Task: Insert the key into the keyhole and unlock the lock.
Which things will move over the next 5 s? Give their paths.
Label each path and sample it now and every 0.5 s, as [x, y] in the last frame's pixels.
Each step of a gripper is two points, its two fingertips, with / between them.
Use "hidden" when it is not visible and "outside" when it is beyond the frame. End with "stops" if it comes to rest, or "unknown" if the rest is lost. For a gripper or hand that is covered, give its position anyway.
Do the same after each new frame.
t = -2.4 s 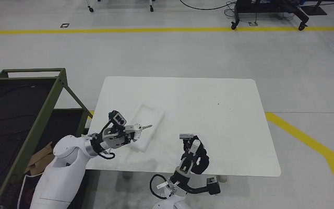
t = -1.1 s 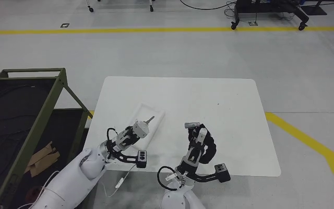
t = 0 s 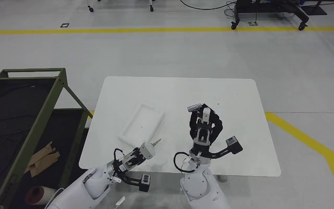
black chain lock: [206, 123] [208, 122] [211, 120] [214, 118] [222, 117] [218, 117] [209, 122] [199, 129] [200, 127] [197, 130] [193, 135]
silver key with white head: [153, 145] [151, 144] [149, 144] [147, 143] [129, 130] [125, 129] [128, 132] [135, 137] [143, 142] [149, 144] [154, 144]
robot's left gripper: [154, 147]/[154, 147] [157, 152]/[157, 152] [147, 137]/[147, 136] [147, 144]/[147, 144] [132, 135]/[132, 135] [116, 126]/[116, 126] [132, 137]/[132, 137] [135, 139]/[135, 139] [142, 143]/[142, 143] [150, 147]/[150, 147] [154, 148]/[154, 148]
robot's right gripper: [207, 108]/[207, 108] [206, 106]/[206, 105] [214, 106]/[213, 106] [217, 104]/[217, 104] [222, 101]/[222, 101] [225, 100]/[225, 100] [208, 105]/[208, 104] [196, 112]/[196, 112] [197, 111]/[197, 111] [193, 115]/[193, 115] [189, 120]/[189, 120]

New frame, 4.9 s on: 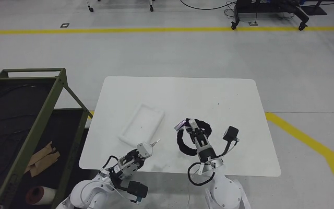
black chain lock: [193, 135] [192, 133] [192, 133] [192, 134] [192, 134] [192, 134] [192, 134] [192, 134] [189, 132] [188, 129] [184, 136]
silver key with white head: [153, 145] [157, 140] [162, 137] [164, 137] [165, 135] [165, 135] [165, 135] [164, 134] [164, 133] [162, 134] [158, 143]
robot's left gripper: [153, 148]/[153, 148] [157, 141]/[157, 141] [162, 140]/[162, 140] [164, 139]/[164, 139] [165, 138]/[165, 138] [165, 137]/[165, 138] [165, 137]/[165, 138] [164, 136]/[164, 136] [165, 136]/[165, 136] [163, 137]/[163, 137] [158, 144]/[158, 144]
robot's right gripper: [190, 119]/[190, 120] [187, 120]/[187, 120] [186, 120]/[186, 120] [186, 120]/[186, 120] [186, 120]/[186, 120] [186, 120]/[186, 120] [186, 120]/[186, 120] [186, 120]/[186, 120] [182, 119]/[182, 120] [180, 116]/[180, 116] [176, 124]/[176, 124]

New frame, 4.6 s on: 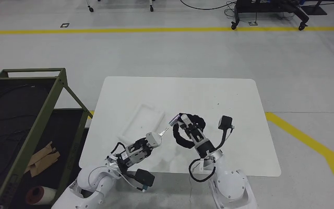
black chain lock: [188, 129] [183, 137] [186, 134] [184, 141] [186, 136] [188, 135] [187, 136] [187, 137] stops
silver key with white head: [161, 134] [158, 145] [157, 146] [152, 146] [154, 143] [158, 140] stops
robot's left gripper: [162, 138]/[162, 138] [158, 149]/[158, 149] [157, 150]/[157, 150] [152, 151]/[152, 151] [155, 147]/[155, 147] [158, 144]/[158, 144] stops
robot's right gripper: [181, 115]/[182, 116] [178, 125]/[178, 125] [180, 123]/[180, 124] [179, 125]/[179, 126] [182, 124]/[182, 124] [183, 123]/[183, 124] [182, 124]/[182, 124] [181, 124]/[181, 125] stops

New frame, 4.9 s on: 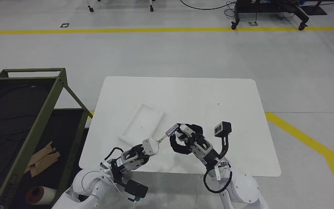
silver key with white head: [159, 142] [160, 142] [160, 142] [160, 141] [161, 141] [161, 141] [161, 142] [160, 142] [163, 137] [169, 129] [167, 131]
robot's left gripper: [159, 145]/[159, 145] [160, 146]/[160, 146] [160, 146]/[160, 146] [161, 146]/[161, 146] [161, 145]/[161, 145] [162, 145]/[162, 145] [161, 146]/[161, 146] [159, 145]/[162, 148] [138, 137]/[160, 155] [132, 133]/[159, 156] [126, 128]/[139, 155]
robot's right gripper: [180, 125]/[180, 126] [180, 127]/[179, 127] [180, 127]/[180, 127] [180, 128]/[179, 128] [177, 130]/[177, 131] [175, 132]/[175, 132] [176, 132]/[175, 132] [175, 132]/[175, 133] [179, 127]/[179, 127] [185, 120]/[185, 120] [186, 119]/[186, 119]

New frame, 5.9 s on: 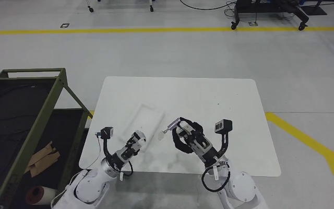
black chain lock: [187, 134] [181, 133] [179, 134] [178, 132] [178, 132] [178, 134] [178, 133] [178, 133] [176, 135] stops
silver key with white head: [163, 133] [159, 133] [158, 131] [159, 130] [158, 130] [158, 130] [158, 130] [159, 131] [158, 132] stops
robot's left gripper: [144, 134]/[144, 142] [154, 139]/[140, 125] [158, 134]/[151, 125] [159, 133]/[156, 128] [158, 132]/[157, 131] [157, 131]/[157, 131] [159, 133]/[159, 133] [159, 133]/[159, 133] [158, 133]/[158, 133] [158, 134]/[158, 134] [158, 135]/[158, 136]
robot's right gripper: [180, 122]/[180, 122] [175, 123]/[174, 123] [172, 122]/[172, 122] [172, 121]/[172, 122] [172, 122]/[172, 122] [171, 122]/[171, 122] [170, 124]/[169, 125] [170, 124]/[170, 124] [168, 126]/[168, 126] stops

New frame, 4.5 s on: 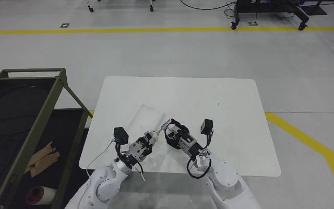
black chain lock: [176, 134] [176, 135] [174, 136] [171, 139] [169, 142] [168, 144] [166, 145] stops
silver key with white head: [158, 133] [158, 134] [158, 137] [157, 137] [156, 135] [155, 136] [154, 140] [155, 144] stops
robot's left gripper: [158, 134]/[158, 134] [158, 135]/[158, 136] [159, 138]/[159, 139] [158, 139]/[158, 140] [156, 135]/[157, 135] [153, 133]/[153, 133] [156, 139]/[157, 138] [148, 143]/[155, 134] [120, 130]/[109, 127] stops
robot's right gripper: [168, 125]/[168, 125] [168, 126]/[168, 126] [168, 128]/[168, 128] [168, 129]/[168, 129] [167, 129]/[167, 130] [168, 126]/[170, 141] stops

